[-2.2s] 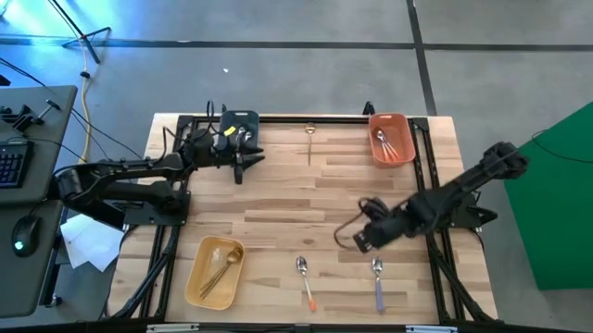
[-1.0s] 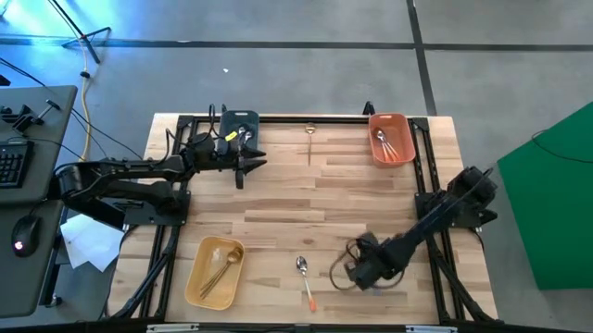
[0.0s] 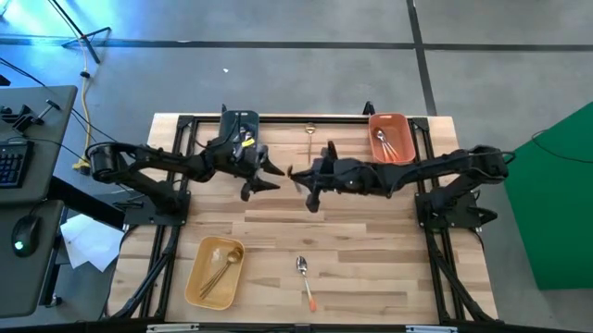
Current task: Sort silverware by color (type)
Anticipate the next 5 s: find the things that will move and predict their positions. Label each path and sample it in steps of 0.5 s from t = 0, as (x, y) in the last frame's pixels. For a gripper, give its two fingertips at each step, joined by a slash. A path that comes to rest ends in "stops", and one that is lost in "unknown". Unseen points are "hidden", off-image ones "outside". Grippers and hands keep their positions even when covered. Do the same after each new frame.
blue-handled spoon: (295, 179) (289, 168) (289, 159) (282, 150) (265, 124) (251, 114) (246, 130) (249, 140) stops
robot's left gripper: (285, 176)/(280, 187) (294, 167)/(290, 179) (295, 161)/(294, 166) (296, 161)/(296, 163) (277, 133)/(277, 134) (244, 125)/(245, 126) (244, 135)/(246, 137) (245, 129)/(251, 133) (267, 131)/(269, 134) (267, 126)/(268, 126) (266, 119)/(271, 129)
robot's right gripper: (292, 177)/(292, 177) (288, 165)/(288, 165) (288, 156)/(288, 156) (289, 158)/(289, 153) (318, 134)/(318, 132) (329, 129)/(329, 129) (334, 130)/(334, 130) (328, 135)/(328, 135) (317, 132)/(318, 130) (316, 123)/(316, 123) (318, 124)/(318, 123)

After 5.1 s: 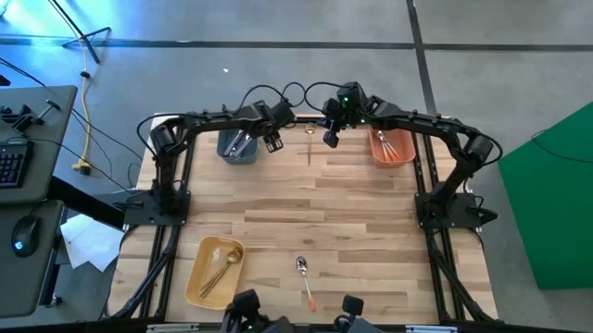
gold spoon: (309, 142) (309, 142) (309, 142) (309, 142) (309, 142) (309, 142) (309, 142) (309, 142) (318, 141) (326, 139) (307, 131)
robot's left gripper: (266, 121)/(271, 131) (263, 122)/(267, 129) (262, 125)/(262, 125) (255, 134)/(255, 134) (250, 135)/(250, 135) (260, 128)/(260, 128) (256, 133)/(256, 133) (249, 137)/(249, 137) stops
robot's right gripper: (318, 124)/(318, 123) (318, 124)/(318, 124) (318, 124)/(318, 124) (319, 125)/(319, 125) (319, 125)/(319, 125) (320, 136)/(322, 135) (308, 135)/(314, 132) (309, 136)/(315, 133) (316, 136)/(321, 135) (327, 136)/(328, 136) (319, 133)/(319, 132)

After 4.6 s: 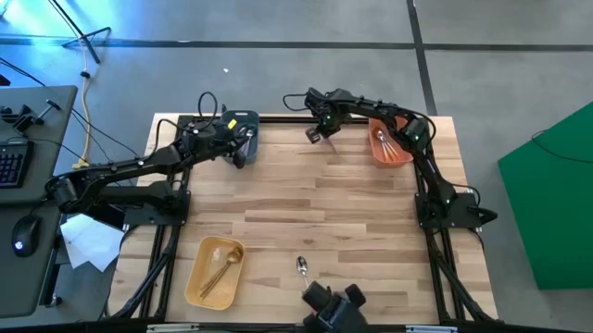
gold spoon: (327, 138) (302, 130) (279, 127) (267, 143) (270, 145) (273, 134) (271, 135) (271, 136) (270, 143) (257, 164) (239, 215)
robot's left gripper: (249, 137)/(249, 137) (252, 137)/(253, 137) (258, 138)/(260, 142) (261, 137)/(265, 145) (270, 136)/(272, 143) (271, 138)/(272, 145) (270, 131)/(271, 138) (276, 131)/(277, 135) (276, 138)/(276, 139) (263, 165)/(263, 165) (242, 213)/(242, 213)
robot's right gripper: (327, 137)/(328, 137) (317, 127)/(317, 127) (278, 127)/(278, 127) (261, 137)/(261, 137) (262, 138)/(262, 138) (266, 132)/(266, 132) (266, 130)/(266, 130) (265, 129)/(265, 129) (275, 121)/(275, 116) (306, 122)/(306, 122) (320, 143)/(320, 143)

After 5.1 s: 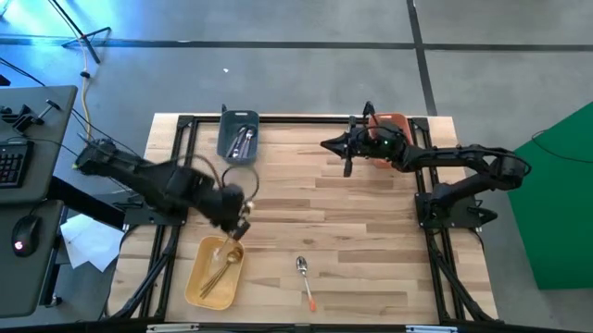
gold spoon: (235, 227) (229, 245) (222, 264) (217, 276) stops
robot's left gripper: (238, 225)/(238, 225) (225, 270)/(226, 270) (218, 273)/(218, 274) (218, 272)/(219, 273) (220, 268)/(225, 273) (250, 232)/(250, 234) (251, 238)/(251, 238) (268, 224)/(268, 224) (269, 213)/(269, 213) (269, 212)/(269, 212) (271, 185)/(271, 185)
robot's right gripper: (321, 144)/(321, 144) (321, 145)/(321, 145) (321, 145)/(321, 145) (321, 145)/(321, 145) (321, 145)/(321, 145) (315, 159)/(315, 159) (313, 195)/(313, 195) (315, 247)/(316, 245) (303, 277)/(310, 271) (303, 279)/(305, 277) (306, 232)/(306, 232)

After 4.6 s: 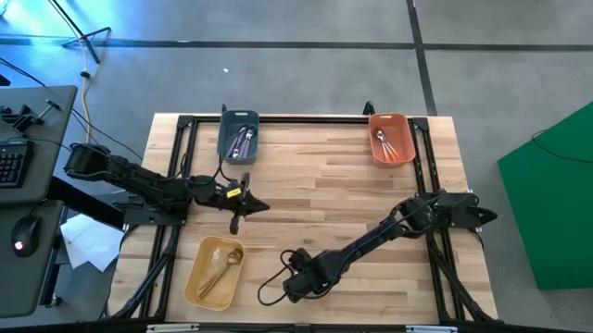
orange-handled spoon: hidden hidden (377, 135) (385, 137) (389, 138) (391, 140) stops
robot's left gripper: (270, 209)/(270, 209) (270, 180)/(270, 180) (266, 158)/(266, 158) (262, 148)/(262, 148) (261, 147)/(261, 147) (262, 147)/(262, 147) (266, 152)/(266, 152) (268, 160)/(268, 160) (268, 161)/(268, 161) (255, 166)/(255, 166) (246, 169)/(246, 169)
robot's right gripper: (304, 275)/(305, 275) (311, 214)/(311, 214) (376, 144)/(376, 144) (389, 130)/(389, 130) (388, 138)/(388, 138) (386, 138)/(390, 137) (367, 118)/(367, 118) (328, 144)/(328, 144) (355, 160)/(355, 160) (368, 164)/(368, 164) (370, 171)/(370, 171)

